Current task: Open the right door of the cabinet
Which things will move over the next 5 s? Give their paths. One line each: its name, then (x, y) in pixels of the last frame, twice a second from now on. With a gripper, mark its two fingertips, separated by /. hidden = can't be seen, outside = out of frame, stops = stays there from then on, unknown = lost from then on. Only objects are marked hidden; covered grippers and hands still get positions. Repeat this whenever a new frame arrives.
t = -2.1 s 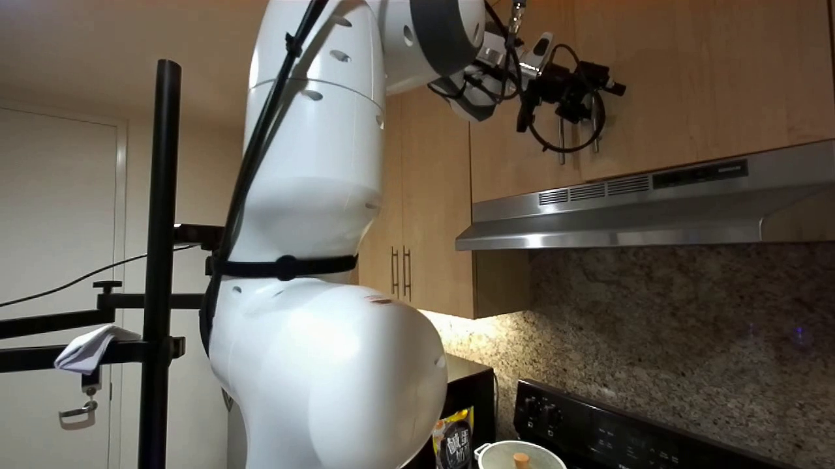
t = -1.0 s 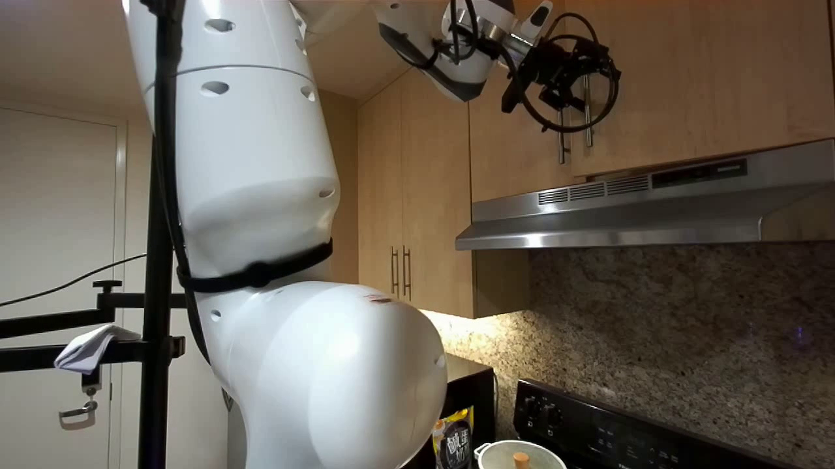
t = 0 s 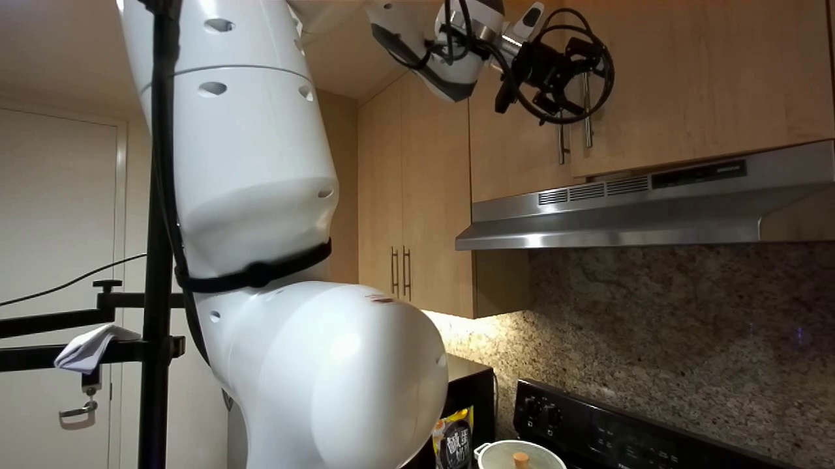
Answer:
gripper: (612, 77)/(585, 110) (613, 78)/(585, 111) (611, 65)/(584, 99) (604, 65)/(578, 100) (592, 72)/(567, 105) (592, 77)/(567, 108) (611, 85)/(588, 115) (612, 85)/(594, 109) (620, 75)/(611, 98) stops

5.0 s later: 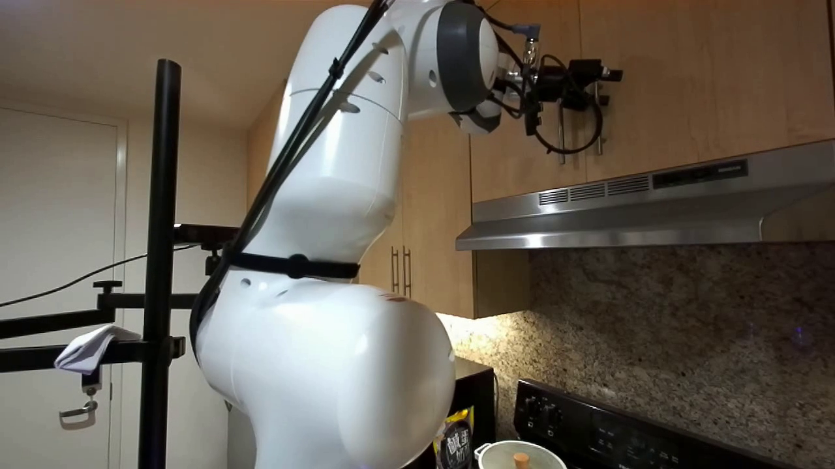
gripper: (622, 75)/(611, 97) (620, 66)/(607, 94) (619, 59)/(602, 91) (618, 51)/(597, 86) (619, 43)/(594, 80) (618, 43)/(592, 80) (618, 44)/(593, 81) (618, 40)/(593, 77) (617, 27)/(590, 66) (627, 19)/(592, 56) (640, 14)/(597, 51)

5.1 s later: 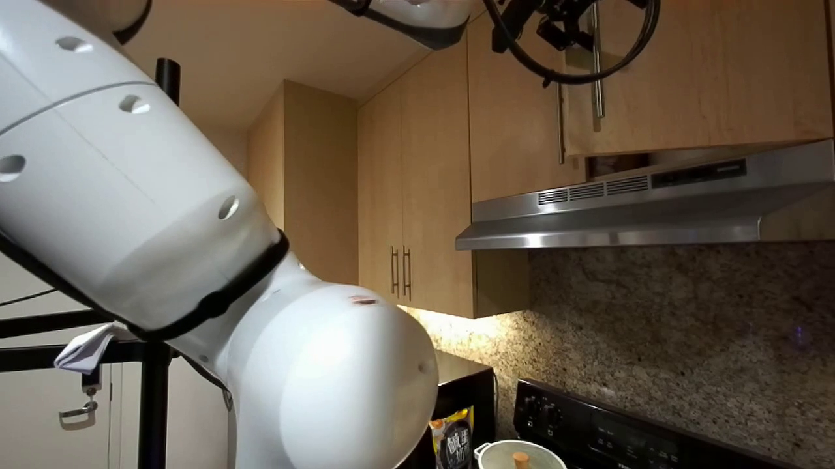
wooden cabinet door with metal handle: (695, 73) (699, 72) (699, 72) (706, 70) (713, 68) stops
gripper: (644, 5)/(600, 46) outside/(608, 32) outside/(607, 33) outside/(609, 30) outside outside outside outside outside outside/(499, 19) (548, 10)/(503, 47)

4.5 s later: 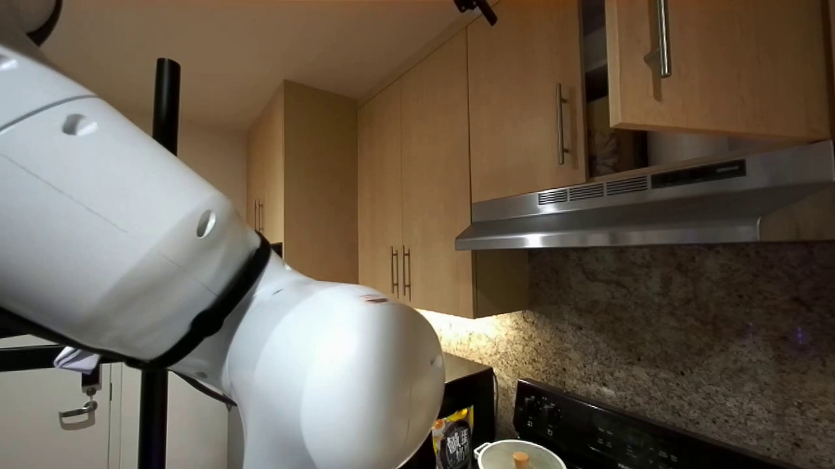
wooden cabinet door with metal handle: (718, 66) (718, 66) (732, 64) (749, 61) (767, 57) (786, 58) (805, 58) (823, 59) stops
gripper: outside/(499, 21) (550, 10)/(505, 48) (599, 34)/(555, 73) outside/(605, 44) outside/(659, 3) outside outside outside outside/(562, 23) (617, 92)/(569, 118) (637, 126)/(586, 152)

